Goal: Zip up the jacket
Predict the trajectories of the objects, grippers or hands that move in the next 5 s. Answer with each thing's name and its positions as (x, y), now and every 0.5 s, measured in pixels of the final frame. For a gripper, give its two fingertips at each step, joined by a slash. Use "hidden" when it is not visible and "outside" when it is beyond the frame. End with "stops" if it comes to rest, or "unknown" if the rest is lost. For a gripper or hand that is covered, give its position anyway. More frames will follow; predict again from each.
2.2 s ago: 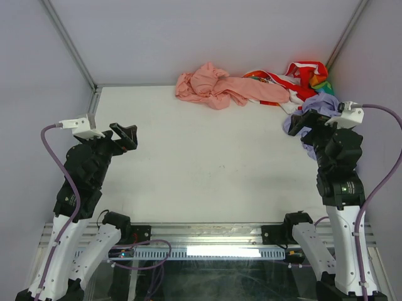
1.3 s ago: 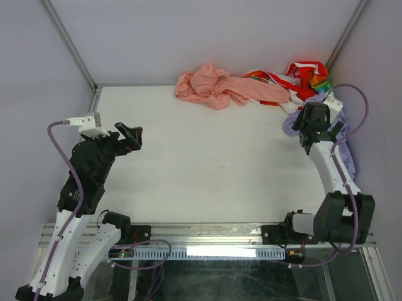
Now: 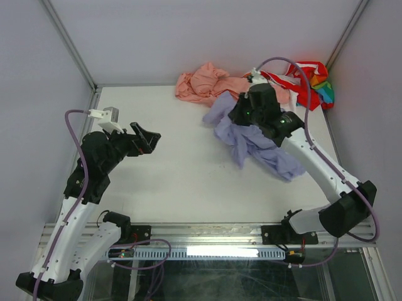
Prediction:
lavender jacket: (252, 137) (198, 147) (197, 148) (198, 145) (208, 146) (217, 146) (226, 150) (230, 155) (226, 151) (210, 127) (209, 137)
robot's left gripper: (140, 136)/(159, 134) (150, 141)/(168, 140) (178, 151)/(198, 153) (181, 143)/(201, 144) (156, 120)/(177, 119) (154, 148)/(174, 146) (169, 154)/(187, 152) (190, 134)/(205, 132) (204, 131)/(204, 131) (160, 48)/(160, 48) (158, 91)/(159, 91)
robot's right gripper: (229, 115)/(229, 115) (217, 134)/(234, 132) (221, 140)/(237, 144) (226, 119)/(226, 119) (225, 45)/(225, 45) (234, 140)/(234, 140) (272, 158)/(274, 158) (259, 171)/(261, 172) (253, 169)/(254, 169) (260, 99)/(260, 99) (236, 118)/(236, 118)

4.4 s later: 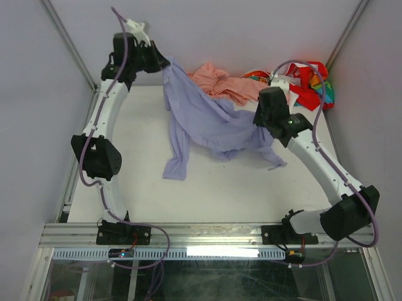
lavender jacket: (210, 125) (209, 135) (208, 145) (207, 153) (204, 150) (201, 147) (197, 144) (186, 143) (187, 148) stops
robot's left gripper: (170, 63)/(170, 63) (152, 69)/(153, 69) (178, 179)/(179, 179) (173, 166)/(183, 166) (187, 145)/(199, 144) (213, 154)/(223, 155) (187, 148)/(193, 146) (175, 150)/(183, 148) (171, 150)/(180, 149) (187, 148)/(197, 148) (194, 160)/(202, 160)
robot's right gripper: (259, 116)/(259, 116) (245, 98)/(245, 98) (223, 166)/(229, 165) (256, 132)/(269, 135) (270, 149)/(280, 159) (267, 154)/(271, 159) (279, 118)/(279, 118) (230, 119)/(230, 119) (207, 190)/(215, 183) (237, 128)/(248, 130) (226, 125)/(234, 129)

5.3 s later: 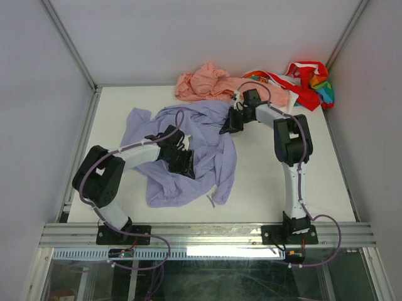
lavender jacket: (183, 152) (190, 144) (188, 151) (187, 153) (186, 153) (184, 152) (183, 153) (184, 155) (184, 155) (182, 153) (180, 150)
robot's left gripper: (186, 178)/(194, 178) (183, 175)/(193, 175) (171, 163)/(184, 161) (171, 167)/(183, 165) (174, 168)/(187, 166) (174, 168)/(187, 165) (167, 161)/(180, 158) (180, 136)/(192, 135) (196, 123)/(207, 124) (200, 114)/(200, 114) (174, 72)/(178, 71)
robot's right gripper: (221, 132)/(221, 132) (246, 90)/(246, 90) (174, 131)/(181, 128) (228, 142)/(243, 139) (237, 149)/(247, 148) (234, 153)/(234, 153) (197, 200)/(202, 197) (208, 152)/(221, 151) (208, 157)/(220, 158) (223, 154)/(223, 154) (227, 133)/(228, 133)

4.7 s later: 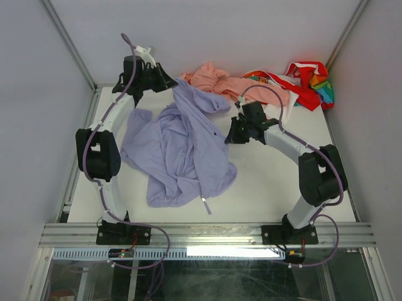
robot's left gripper: (177, 83)/(177, 83) (173, 90)/(179, 87) (152, 135)/(162, 131) (147, 163)/(158, 158) (140, 152)/(152, 146) (150, 142)/(158, 139) (147, 145)/(156, 144) (144, 149)/(154, 147) (137, 150)/(147, 148) (134, 151)/(137, 150) (139, 142)/(139, 142)
robot's right gripper: (227, 142)/(227, 142) (225, 134)/(233, 135) (200, 158)/(209, 155) (186, 182)/(195, 178) (197, 179)/(207, 177) stops

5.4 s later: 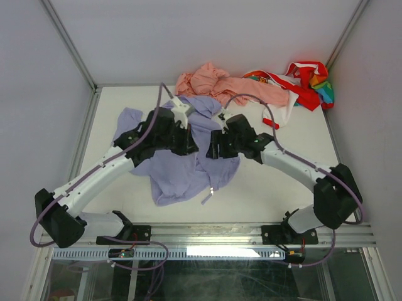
robot's left gripper: (198, 149)/(198, 149) (220, 189)/(226, 195) (191, 170)/(199, 170) (156, 158)/(162, 156) (144, 139)/(153, 137) (177, 157)/(186, 156) (186, 172)/(195, 171) (194, 170)/(203, 167) (205, 169)/(211, 165) (215, 168)/(215, 168) (216, 159)/(216, 159)
robot's right gripper: (207, 156)/(218, 154) (221, 150)/(233, 149) (214, 169)/(223, 167) (220, 165)/(230, 165) (220, 164)/(230, 164) (223, 180)/(233, 178) (224, 187)/(229, 185) (217, 182)/(217, 182) (212, 180)/(212, 180) (210, 176)/(212, 175) (213, 173)/(221, 169)

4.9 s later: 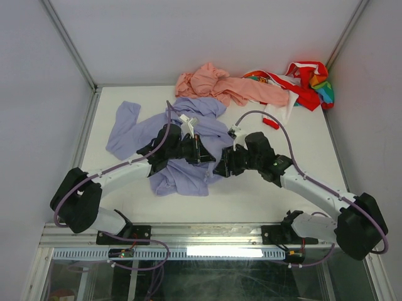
robot's left gripper: (215, 159)/(215, 159) (216, 161)/(216, 161) (217, 160)/(217, 160) (205, 168)/(211, 168) (205, 169)/(211, 172) (211, 177)/(211, 177) (199, 184)/(205, 186) (190, 189)/(201, 189) (195, 191)/(205, 191) (194, 193)/(202, 193) (195, 190)/(196, 190)
robot's right gripper: (213, 171)/(221, 168) (210, 173)/(216, 169) (210, 170)/(210, 170) (211, 167)/(211, 167) (210, 166)/(210, 166) (210, 165)/(210, 165) (213, 164)/(213, 164) (223, 164)/(223, 164) (224, 166)/(224, 166) (224, 167)/(224, 167) (222, 169)/(222, 169)

